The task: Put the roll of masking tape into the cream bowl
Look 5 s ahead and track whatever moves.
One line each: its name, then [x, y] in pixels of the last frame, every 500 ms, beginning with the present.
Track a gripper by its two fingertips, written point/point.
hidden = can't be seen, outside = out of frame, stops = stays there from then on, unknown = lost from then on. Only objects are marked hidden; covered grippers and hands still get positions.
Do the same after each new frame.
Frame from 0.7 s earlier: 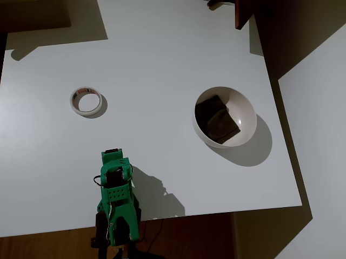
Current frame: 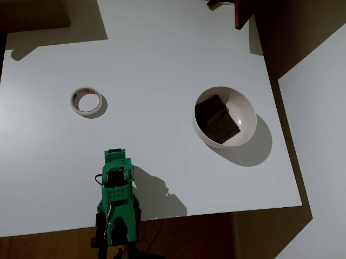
roll of masking tape: [86, 101] [86, 101] [86, 101] [86, 101] [86, 101] [86, 101] [86, 101] [88, 100] [92, 83] [116, 72] [164, 84]
gripper: [116, 155]/[116, 155] [114, 142]/[114, 142] [101, 124]/[101, 123] [90, 115]/[88, 106] [89, 116]/[88, 108] [88, 116]/[87, 108] [90, 118]/[89, 111] [91, 113]/[91, 112] [93, 98]/[93, 96] [114, 90]/[114, 87] [167, 94]/[169, 93]

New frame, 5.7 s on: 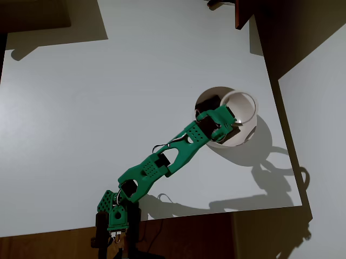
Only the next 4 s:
roll of masking tape: [238, 108] [231, 119] [226, 125] stops
gripper: [227, 115]/[229, 114] [224, 127]/[228, 125] [210, 111]/[210, 111] [154, 85]/[154, 85] [113, 109]/[113, 109] [111, 130]/[111, 130] [113, 149]/[113, 149] [114, 154]/[114, 154] [114, 154]/[114, 154]

